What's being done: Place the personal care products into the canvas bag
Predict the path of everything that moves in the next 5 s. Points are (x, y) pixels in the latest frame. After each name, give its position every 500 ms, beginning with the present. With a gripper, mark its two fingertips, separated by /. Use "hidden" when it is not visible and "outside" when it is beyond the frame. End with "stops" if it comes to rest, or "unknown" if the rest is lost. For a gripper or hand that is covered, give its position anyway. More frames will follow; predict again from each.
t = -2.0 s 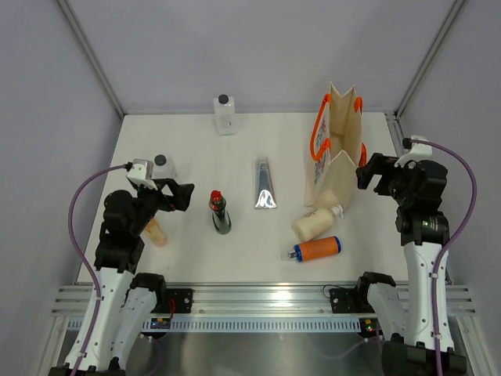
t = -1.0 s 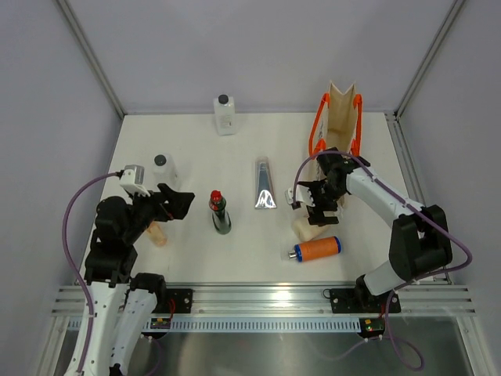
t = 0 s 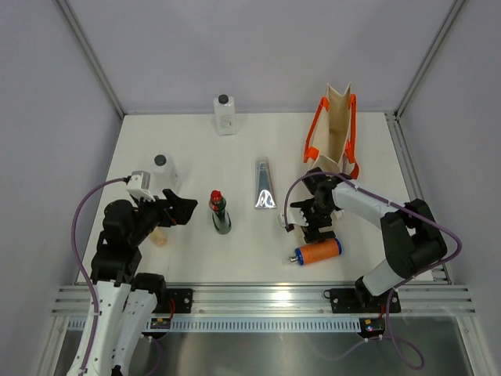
canvas bag with orange handles: (331, 146) (333, 146) (332, 146) (332, 147) (332, 147) (336, 147) (341, 148) (345, 149) (343, 153) stops
cream pump bottle: (316, 224) (315, 220) (302, 194) (319, 125) (345, 110) (355, 115) (348, 133) (351, 138) (346, 147) (342, 151) (341, 151)
orange bottle with blue ends: (316, 251) (315, 250) (312, 243) (312, 241) (312, 241) (311, 239) stops
robot's right gripper: (319, 240)/(309, 219) (313, 235)/(307, 209) (297, 214)/(300, 187) (307, 127)/(324, 115) (334, 107)/(354, 104) (347, 111)/(371, 109) (331, 129)/(352, 125) (337, 133)/(359, 132) (341, 103)/(367, 101) (312, 116)/(340, 115) (330, 131)/(332, 131)

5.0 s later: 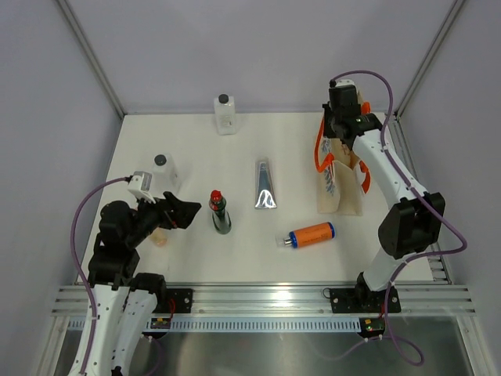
canvas bag with orange handles: (342, 154) (333, 162) (309, 159) (312, 154) stops
cream pump bottle: (341, 151) (335, 147) (314, 146) (314, 147) (314, 147) (314, 147) (314, 147) (314, 147) hidden hidden (315, 146)
orange bottle with blue ends: (310, 236) (310, 236) (310, 236) (310, 236) (310, 236) (310, 240) (305, 156) (324, 114) (321, 125) (315, 138) (303, 155)
robot's left gripper: (178, 201)/(199, 203) (180, 203)/(201, 205) (182, 204)/(202, 207) (182, 206)/(202, 209) (182, 209)/(202, 209) (183, 211)/(203, 210) (183, 210)/(203, 209) (184, 206)/(204, 205) (185, 206)/(205, 205) (185, 207)/(205, 207) (194, 212)/(215, 215)
robot's right gripper: (330, 130)/(331, 130) (325, 111)/(329, 112) (299, 136)/(313, 119) (311, 251)/(302, 225) (312, 248)/(304, 225) (308, 247)/(304, 233) (302, 153)/(308, 137) (318, 105)/(333, 107) (318, 125)/(332, 130) (306, 133)/(326, 142) (303, 125)/(326, 125)

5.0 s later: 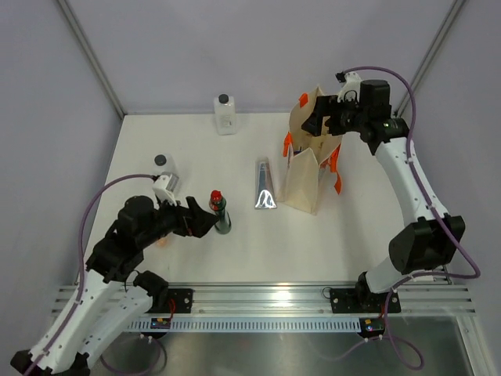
canvas bag with orange handles: (312, 151) (312, 151) (312, 151) (312, 151) (312, 151) (312, 151) (311, 151) (309, 151) (308, 151) (304, 151) (302, 152)
green bottle with red cap: (220, 213) (220, 213) hidden (247, 161) (296, 110) (302, 129) hidden hidden hidden hidden hidden
robot's left gripper: (196, 212)/(217, 216) (204, 220)/(232, 222) (219, 203)/(226, 203) (245, 154)/(255, 157) (308, 86)/(318, 88) (303, 128)/(312, 132) (307, 113)/(331, 123) (270, 86)/(299, 98) (176, 179)/(205, 185) (169, 204)/(195, 207) (169, 208)/(195, 210)
robot's right gripper: (303, 126)/(325, 123) (309, 182)/(323, 159) (308, 191)/(321, 167) (328, 159)/(351, 140) (349, 145)/(374, 139) (349, 153)/(373, 148) (344, 159)/(366, 150) (323, 172)/(337, 148) (249, 190)/(264, 170) (230, 167)/(254, 156) (224, 178)/(241, 157)

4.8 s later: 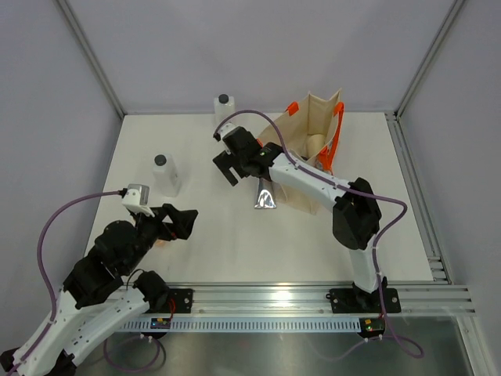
canvas bag with orange handles: (302, 152) (302, 152) (310, 150) stops
silver tube: (265, 184) (265, 184) (267, 183) (266, 183) (261, 185) (246, 161) (320, 100) (319, 136) (313, 146) stops
robot's left gripper: (170, 208)/(196, 210) (170, 208)/(196, 211) (172, 212)/(197, 214) (174, 212)/(198, 214) (177, 211)/(202, 213) (179, 210)/(203, 213) (186, 207)/(210, 210) (185, 208)/(210, 210) (184, 202)/(212, 195) (164, 185)/(190, 175) (152, 173)/(177, 164)
robot's right gripper: (233, 175)/(253, 159) (222, 180)/(242, 165) (254, 181)/(276, 174) (254, 179)/(274, 175) (255, 179)/(258, 178) (232, 157)/(235, 155) (318, 88)/(322, 87) (314, 139)/(322, 138) (307, 127)/(329, 117) (308, 155)/(324, 134) (307, 164)/(322, 144)

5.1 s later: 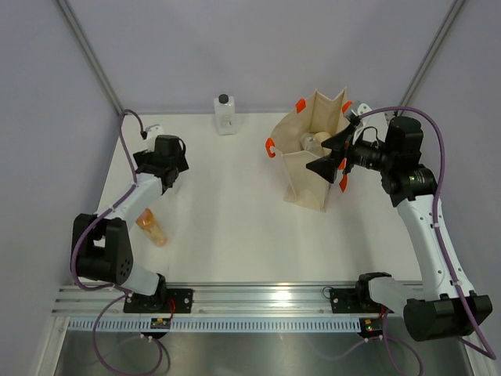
white bottle with black cap: (166, 175) (170, 174) (177, 172) (236, 159) (269, 148) (296, 144) (313, 142) (312, 146) (310, 150) stops
robot's left gripper: (150, 173)/(175, 164) (161, 166)/(183, 161) (169, 164)/(181, 161) (224, 147)/(235, 148) (292, 81)/(304, 84) (299, 127)/(310, 131) (309, 138)/(318, 142) (309, 132)/(329, 138) (279, 92)/(305, 102) (169, 195)/(197, 188) (151, 237)/(178, 221)
robot's right gripper: (307, 164)/(322, 144) (309, 164)/(323, 145) (311, 165)/(325, 145) (319, 165)/(335, 143) (343, 148)/(368, 131) (345, 156)/(371, 140) (342, 161)/(365, 148) (342, 161)/(365, 148) (334, 182)/(347, 158) (298, 199)/(307, 175) (293, 186)/(306, 165)

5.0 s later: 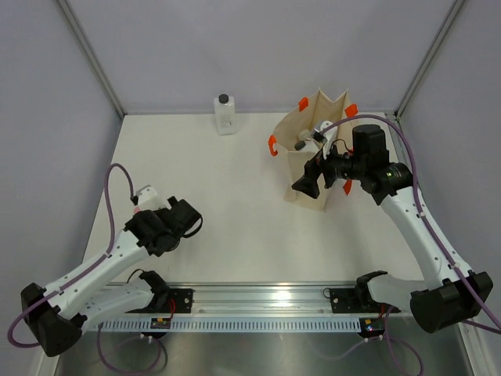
peach bottle with pink cap: (150, 226) (150, 226) (183, 221) (221, 218) (254, 214) (275, 174) (296, 134) (322, 90) (321, 115) (313, 135) (310, 143)
robot's left gripper: (150, 238)/(176, 221) (138, 226)/(161, 207) (156, 211)/(170, 203) (241, 201)/(248, 205) (252, 201)/(255, 211) (255, 193)/(257, 204) (236, 162)/(248, 186) (207, 174)/(228, 192) (198, 179)/(222, 192) (200, 143)/(225, 145) (203, 128)/(221, 140)
robot's right gripper: (293, 186)/(306, 165) (295, 188)/(308, 166) (297, 194)/(309, 169) (281, 217)/(282, 191) (258, 228)/(257, 205) (253, 226)/(250, 215) (265, 224)/(264, 212) (311, 108)/(325, 100) (316, 143)/(330, 140) (309, 135)/(330, 127) (316, 156)/(331, 139)

